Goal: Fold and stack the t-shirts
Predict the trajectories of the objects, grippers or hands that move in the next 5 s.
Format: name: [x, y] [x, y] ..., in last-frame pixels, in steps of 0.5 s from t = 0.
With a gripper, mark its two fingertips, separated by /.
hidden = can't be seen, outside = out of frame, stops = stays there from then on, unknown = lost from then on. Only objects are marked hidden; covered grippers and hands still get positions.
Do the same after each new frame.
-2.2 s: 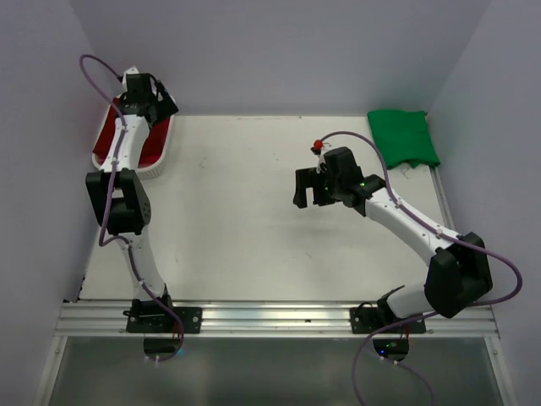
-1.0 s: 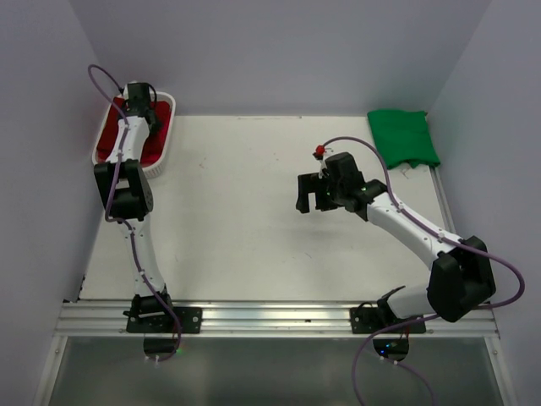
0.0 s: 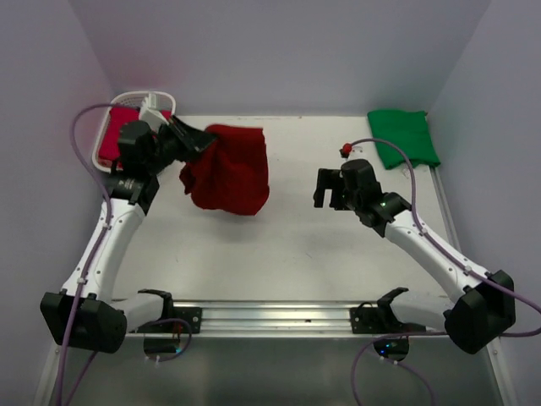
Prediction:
dark red t-shirt: [228, 169] [233, 219] [260, 216] [250, 222] [256, 222] [261, 222] [264, 222] [261, 223] [250, 223] [235, 225] [228, 227]
robot's left gripper: [213, 136]/[215, 135] [228, 185]/[228, 185] [261, 189]/[261, 189] [227, 212]/[249, 199] [262, 234]/[292, 241] [267, 233]/[292, 246] [287, 238]/[304, 253] [287, 234]/[287, 234] [246, 184]/[246, 184] [172, 191]/[172, 191] [184, 194]/[184, 194]
robot's right gripper: [315, 196]/[343, 196] [318, 194]/[347, 196] [321, 195]/[350, 197] [321, 196]/[350, 198] [320, 198]/[349, 200] [340, 196]/[370, 202] [355, 198]/[384, 208] [355, 201]/[384, 211] [341, 206]/[370, 213] [306, 219]/[330, 219] [278, 224]/[294, 220]

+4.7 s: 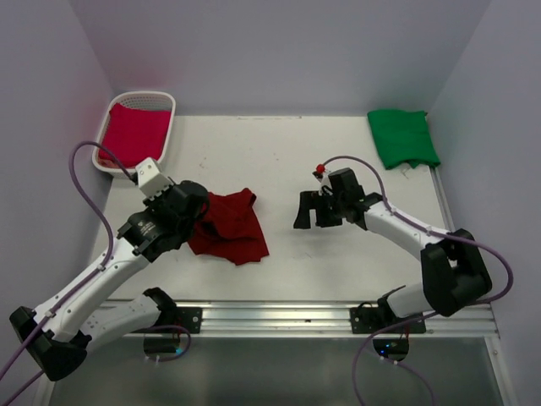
dark red t-shirt: [228, 227] [228, 227] [227, 227] [225, 227] [259, 211] [270, 217] [279, 224] [286, 228] stops
robot's left gripper: [176, 193]/[176, 193] [183, 194]/[183, 194] [180, 194]/[180, 194] [178, 194]/[178, 194] [181, 205]/[181, 205] [165, 223]/[188, 209] [251, 213]/[278, 223] [297, 233]/[315, 256] [303, 246]/[314, 265] [308, 244]/[308, 244] [260, 198]/[260, 198]
robot's right gripper: [295, 226]/[316, 224] [267, 221]/[280, 218] [250, 226]/[258, 224] [256, 225]/[256, 225] [303, 194]/[303, 194] [336, 203]/[336, 203] [330, 214]/[330, 214] [329, 213]/[329, 213] [332, 211]/[332, 211] [335, 211]/[335, 211] [338, 212]/[338, 212]

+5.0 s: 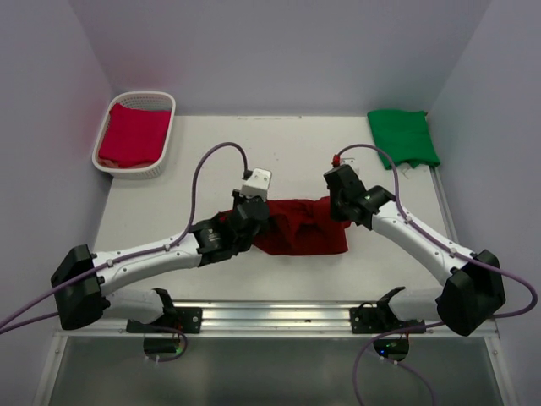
dark red t-shirt: [289, 227] [271, 228] [266, 229] stops
robot's left gripper: [254, 196]/[254, 196] [195, 187]/[195, 187] [191, 194]/[212, 186] [209, 177]/[229, 171] [219, 184]/[232, 181] [222, 191]/[227, 190] [219, 193]/[222, 193] [216, 193]/[224, 192] [221, 187]/[221, 187] [212, 181]/[212, 181] [211, 177]/[211, 177]
robot's right gripper: [338, 212]/[338, 212] [341, 220]/[341, 220] [338, 223]/[338, 223] [335, 225]/[335, 225] [335, 225]/[335, 225] [335, 225]/[335, 225] [336, 225]/[336, 225] [336, 225]/[336, 225] [336, 225]/[336, 225] [341, 222]/[363, 225] [315, 221]/[328, 221]

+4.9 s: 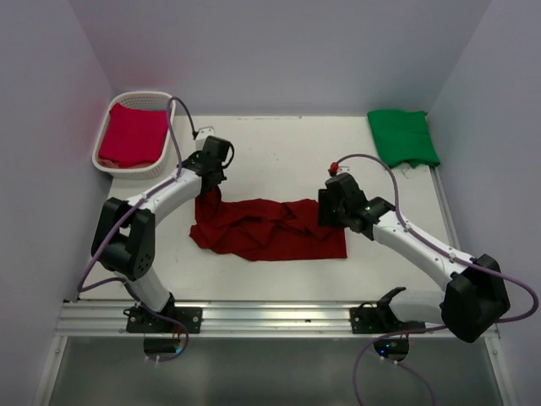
dark red t-shirt: [266, 228] [267, 228] [267, 229] [268, 229] [275, 226] stops
robot's left gripper: [211, 176]/[211, 176] [211, 181]/[211, 181] [211, 185]/[211, 185] [210, 188]/[210, 188] stops
robot's right gripper: [318, 219]/[332, 219] [289, 221]/[301, 218] [273, 219]/[286, 215] [285, 222]/[285, 222] [310, 203]/[310, 203] [353, 200]/[354, 200] [349, 205]/[367, 208] [368, 225]/[379, 229] [359, 224]/[370, 229] [361, 227]/[370, 231] [357, 219]/[366, 222]

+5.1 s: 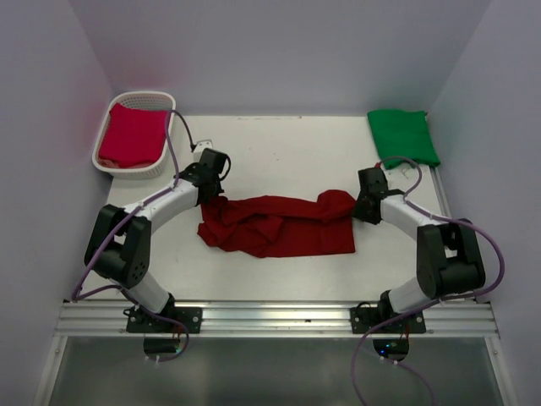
dark red t-shirt: [278, 225] [278, 224] [283, 220] [285, 206] [285, 215] [280, 230] [289, 195] [294, 171] [289, 180] [284, 186] [268, 171]
robot's left gripper: [210, 189]/[210, 189] [210, 189]/[210, 189] [209, 188]/[209, 188] [212, 137]/[212, 137] [164, 147]/[164, 147] [129, 122]/[129, 122] [215, 102]/[215, 102] [183, 87]/[183, 87] [135, 65]/[135, 65] [179, 78]/[179, 78] [136, 44]/[136, 44]
robot's right gripper: [358, 216]/[366, 219] [365, 211]/[365, 211] [370, 201]/[370, 201] [393, 147]/[393, 147] [409, 167]/[409, 167] [413, 126]/[413, 126] [368, 115]/[368, 115] [387, 106]/[387, 106] [478, 97]/[478, 97] [384, 87]/[384, 87] [406, 79]/[406, 79]

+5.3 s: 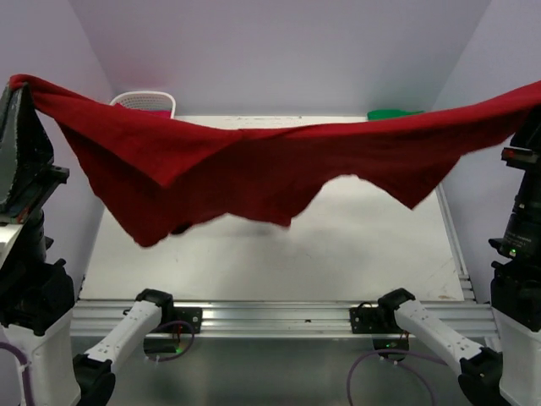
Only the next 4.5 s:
dark red t-shirt: [258, 161] [270, 208] [265, 185] [264, 177] [264, 176] [264, 176] [263, 187] [262, 212] [263, 218] [267, 217]
robot's left gripper: [26, 68]/[26, 68] [162, 97]/[162, 97] [185, 136]/[185, 136] [184, 107]/[186, 107] [203, 135]/[205, 135] [218, 164]/[218, 164] [218, 191]/[218, 191] [225, 242]/[225, 242] [220, 246]/[220, 246] [217, 217]/[217, 217]
robot's right gripper: outside [385, 101]/[385, 101] [363, 146]/[363, 146] [365, 119]/[369, 120] [340, 154]/[356, 157] [334, 177]/[334, 177] [336, 202]/[336, 202] [341, 233]/[341, 233] [349, 240]/[349, 240] [356, 217]/[356, 217]

